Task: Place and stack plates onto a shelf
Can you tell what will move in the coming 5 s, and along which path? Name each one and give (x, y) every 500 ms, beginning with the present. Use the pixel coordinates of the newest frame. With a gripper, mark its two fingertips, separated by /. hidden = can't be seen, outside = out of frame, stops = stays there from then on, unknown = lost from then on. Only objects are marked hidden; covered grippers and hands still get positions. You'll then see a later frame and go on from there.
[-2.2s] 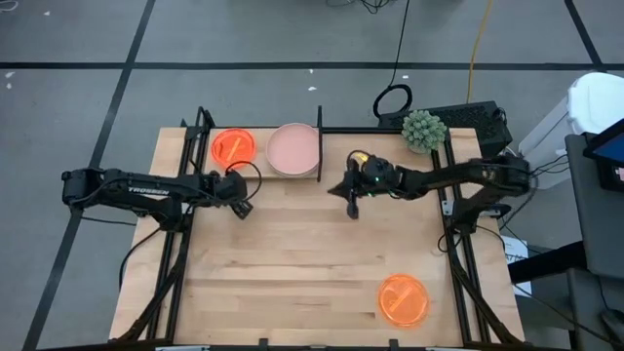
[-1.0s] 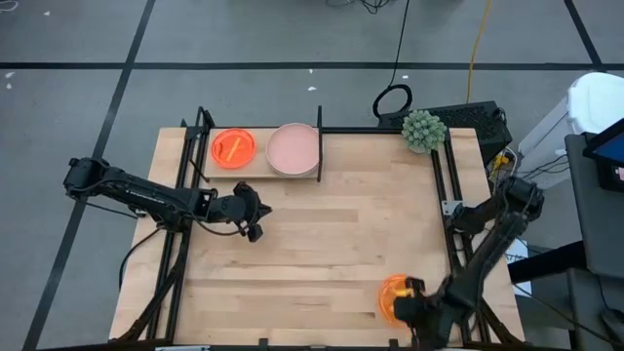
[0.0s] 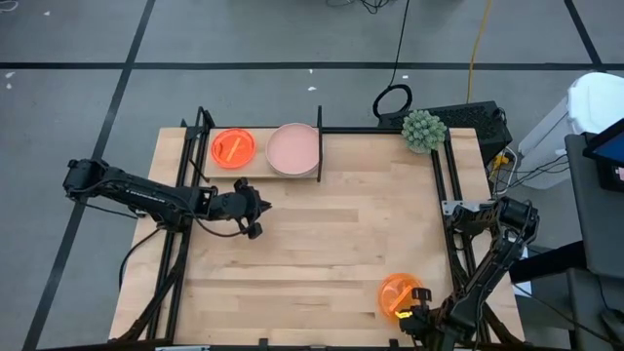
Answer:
translucent orange plate: (403, 299) (407, 295) (398, 293) (368, 269) (338, 240) (324, 234) (318, 238) (313, 241) (312, 243) (309, 240) (307, 236)
robot's left gripper: (271, 205)/(271, 207) (271, 205)/(271, 207) (270, 205)/(271, 207) (274, 208)/(275, 213) (285, 212)/(285, 227) (286, 233)/(283, 246) (287, 244)/(284, 253) (289, 245)/(287, 251) (289, 248)/(288, 250) (287, 254)/(287, 255) (286, 256)/(286, 256)
robot's right gripper: (410, 329)/(409, 323) (410, 324)/(410, 323) (404, 321)/(404, 321) (380, 291)/(380, 291) (353, 257)/(353, 257) (338, 253)/(338, 253) (330, 252)/(330, 252) (329, 254)/(329, 254) (329, 254)/(329, 254) (324, 253)/(320, 247) (316, 246)/(310, 226)

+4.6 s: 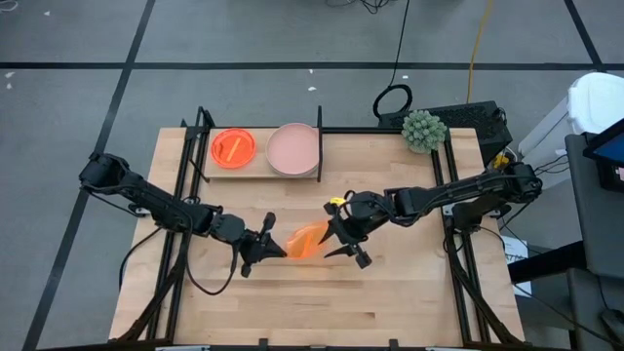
translucent orange plate: (308, 240) (307, 235) (291, 198) (276, 161) (258, 137) (243, 137) (240, 142) (236, 144) stops
robot's left gripper: (286, 256)/(286, 256) (287, 252)/(286, 253) (278, 231)/(278, 231) (269, 191)/(269, 192) (256, 156)/(256, 157) (243, 155)/(244, 156) (240, 163)/(240, 163) (236, 161)/(236, 162) (233, 159)/(233, 160) (237, 154)/(242, 160) (249, 161)/(254, 167)
robot's right gripper: (324, 255)/(318, 245) (316, 239)/(311, 218) (338, 226)/(337, 205) (343, 229)/(341, 208) stops

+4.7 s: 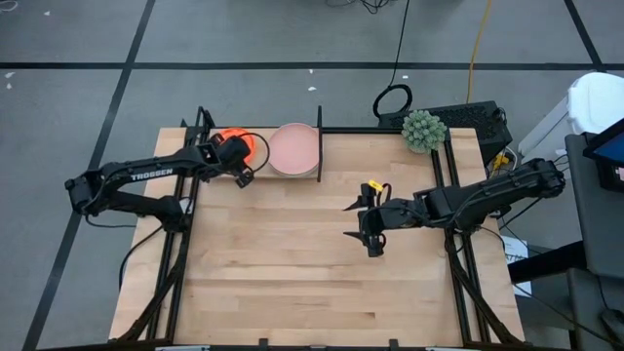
robot's left gripper: (238, 154)/(242, 160) (258, 166)/(262, 173) (263, 195)/(263, 196) (261, 209)/(261, 209) (256, 211)/(256, 211) (251, 217)/(251, 217) stops
robot's right gripper: (343, 231)/(342, 211) (340, 229)/(338, 209) (350, 217)/(350, 215) (367, 214)/(367, 214) (376, 209)/(376, 209) (378, 212)/(378, 212) (380, 210)/(380, 210) (382, 200)/(382, 200) (385, 193)/(385, 193) (390, 199)/(390, 199) (389, 205)/(389, 205)

